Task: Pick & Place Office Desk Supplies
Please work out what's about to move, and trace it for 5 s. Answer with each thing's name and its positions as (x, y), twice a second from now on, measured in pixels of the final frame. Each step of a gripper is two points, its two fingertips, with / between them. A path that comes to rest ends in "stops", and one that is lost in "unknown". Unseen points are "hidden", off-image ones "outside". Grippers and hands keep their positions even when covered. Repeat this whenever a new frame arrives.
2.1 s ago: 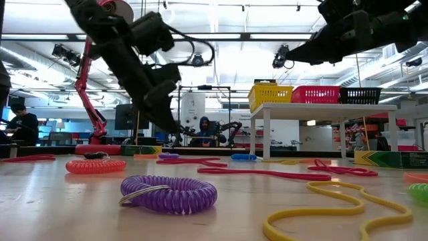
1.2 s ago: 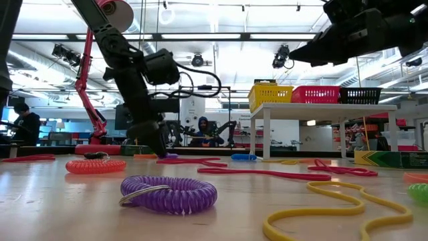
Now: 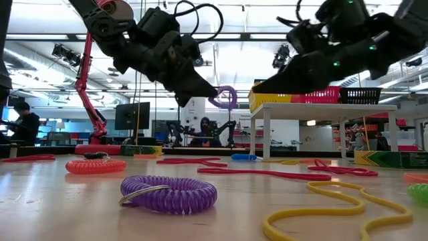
purple spiral wrist coil: (223, 98) (227, 92) (230, 92) (273, 82) (316, 71) (340, 87) hidden hidden hidden hidden hidden
robot's left gripper: (215, 93)/(215, 92) (219, 88)/(219, 87) (217, 81)/(217, 76) (202, 79)/(203, 74) (195, 79)/(196, 74) (195, 79)/(196, 74) (195, 78)/(196, 73) (195, 79)/(196, 74) (194, 85)/(195, 83) (194, 84)/(195, 84) (198, 92)/(198, 91)
robot's right gripper: (254, 89)/(253, 89) (226, 86)/(227, 85) (229, 81)/(229, 81) (275, 42)/(275, 42) (311, 65)/(312, 65) (332, 84)/(334, 83) (330, 93)/(334, 91) (326, 77)/(333, 73) (296, 64)/(296, 65) (290, 54)/(290, 54) (322, 100)/(321, 102)

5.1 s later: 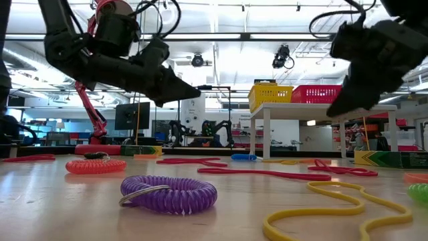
red rubber band: (342, 169) (338, 168) (322, 159) (317, 109) (313, 68) hidden hidden hidden hidden hidden hidden
orange-red spiral wrist coil: (96, 166) (96, 166) (96, 166) (96, 166) (96, 166) (96, 166) (96, 166) (96, 166) (96, 166) (96, 166) (87, 166)
robot's left gripper: (200, 94)/(201, 94) (206, 100)/(206, 99) (206, 97)/(206, 97) (205, 102)/(205, 102) (206, 99)/(206, 99) (206, 100)/(206, 100) (204, 104)/(204, 104) (203, 109)/(203, 108) (165, 160)/(164, 158) (114, 156)/(100, 150) (94, 168)/(86, 167)
robot's right gripper: (328, 113)/(328, 115) (342, 159)/(339, 157) (327, 161)/(327, 161) (303, 83)/(303, 83) (312, 77)/(312, 77) (309, 102)/(312, 102) (304, 81)/(308, 81) (279, 58)/(279, 58) (279, 54)/(279, 54) (284, 68)/(284, 68) (284, 65)/(283, 65)

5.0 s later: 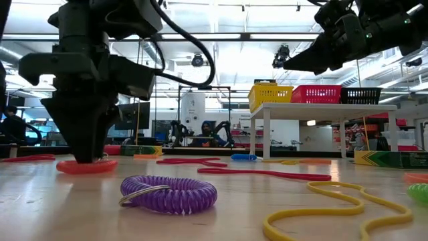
orange-red spiral wrist coil: (87, 166) (108, 161) (216, 95) (245, 85) (256, 83) (262, 75) (291, 60) (330, 54) (342, 85) hidden hidden
robot's left gripper: (94, 168)/(86, 167) (111, 159)/(111, 159) (224, 97)/(224, 97) (241, 86)/(242, 86) (252, 83)/(253, 83) (248, 86)/(254, 84) (233, 72)/(239, 66) (219, 59)/(219, 52) (219, 54)/(218, 47) stops
robot's right gripper: (284, 65)/(283, 65) (284, 66)/(284, 67) (282, 69)/(282, 69) (265, 70)/(266, 76) (259, 79)/(263, 87) (257, 80)/(257, 80) (286, 55)/(287, 55) (328, 53)/(329, 53) (340, 86)/(342, 85) (343, 83)/(351, 79) (345, 67)/(345, 67)

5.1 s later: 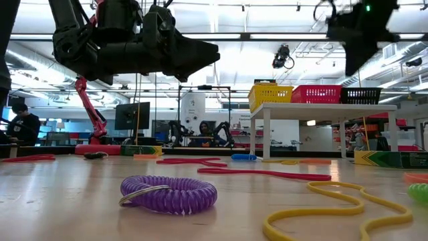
yellow and green crayon box: (392, 159) (392, 159) (383, 160) (370, 161) (370, 161) (370, 161) (374, 161) (381, 162) (381, 162) (379, 161) (345, 147)
robot's left gripper: (219, 56)/(217, 49) (219, 60)/(217, 53) (219, 63)/(217, 56) (219, 67)/(217, 60) (219, 68)/(217, 62) (218, 74)/(216, 69) stops
robot's right gripper: (348, 78)/(349, 78) (385, 137)/(386, 137) (371, 155)/(372, 155) (342, 120)/(344, 120) (340, 133)/(334, 132) (351, 153)/(339, 151) (354, 155)/(348, 155) (347, 147)/(339, 148) (355, 155)/(348, 157) (350, 152)/(349, 152) (326, 128)/(326, 128)

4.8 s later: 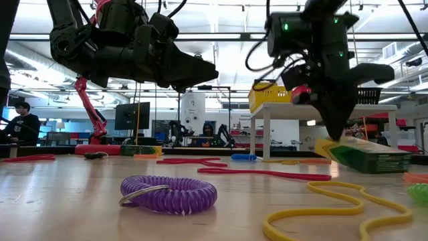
yellow and green crayon box: (362, 154) (330, 138) (306, 120) (290, 112) (283, 132) (284, 136) (284, 136) (284, 136) (284, 136) (285, 136) (281, 90)
robot's left gripper: (218, 74)/(214, 68) (218, 74)/(214, 68) (218, 74)/(214, 68) (217, 76)/(214, 69) (216, 84)/(215, 78) (216, 86)/(214, 80) (216, 85)/(214, 79) (216, 77)/(213, 72) (190, 77)/(190, 74) stops
robot's right gripper: (337, 140)/(336, 140) (319, 117)/(319, 117) (308, 96)/(308, 96) (293, 91)/(293, 91) (286, 108)/(286, 108) (290, 118)/(287, 109) (287, 105)/(284, 87) (293, 83)/(287, 80) (286, 106)/(275, 105) (288, 121)/(280, 120) (282, 79)/(277, 81)

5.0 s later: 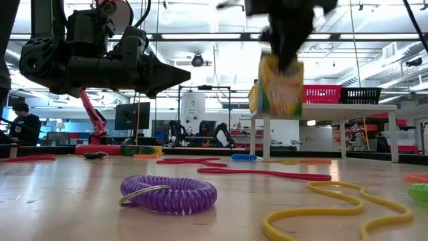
yellow and green crayon box: (280, 86) (275, 68) (272, 66) (270, 77) (269, 87) (268, 90) stops
robot's left gripper: (190, 77)/(190, 75) (190, 79)/(190, 77) (191, 79)/(191, 77) (191, 81)/(191, 79) (191, 83)/(191, 82) (191, 83)/(191, 82) (191, 83)/(191, 82) (191, 83)/(191, 82) (191, 84)/(191, 83) (190, 92)/(190, 92) (190, 93)/(190, 92)
robot's right gripper: (281, 72)/(276, 74) (267, 37)/(265, 38) (269, 62)/(268, 63) (267, 76)/(266, 76) (266, 82)/(265, 82) (267, 82)/(266, 81) (266, 81)/(264, 80) (265, 79)/(264, 76) (256, 54)/(256, 54) (247, 55)/(247, 55) (268, 81)/(268, 81)

